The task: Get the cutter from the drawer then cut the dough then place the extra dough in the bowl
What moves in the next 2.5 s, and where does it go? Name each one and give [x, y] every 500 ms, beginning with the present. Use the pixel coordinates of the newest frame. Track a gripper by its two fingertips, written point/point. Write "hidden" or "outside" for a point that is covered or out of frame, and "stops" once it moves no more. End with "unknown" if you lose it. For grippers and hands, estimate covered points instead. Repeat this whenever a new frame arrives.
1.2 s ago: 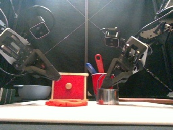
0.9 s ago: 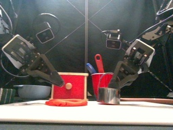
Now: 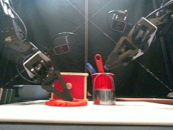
red dough ring: [67, 103] [41, 72] [36, 75] [33, 82] stops
robot's left gripper: [63, 92]/[61, 90] [42, 56]/[40, 52] [36, 66]/[35, 64] [37, 68]/[33, 68] stops
robot's right gripper: [110, 60]/[108, 67] [109, 63]/[108, 70] [109, 64]/[108, 71] [110, 67]/[109, 73] stops

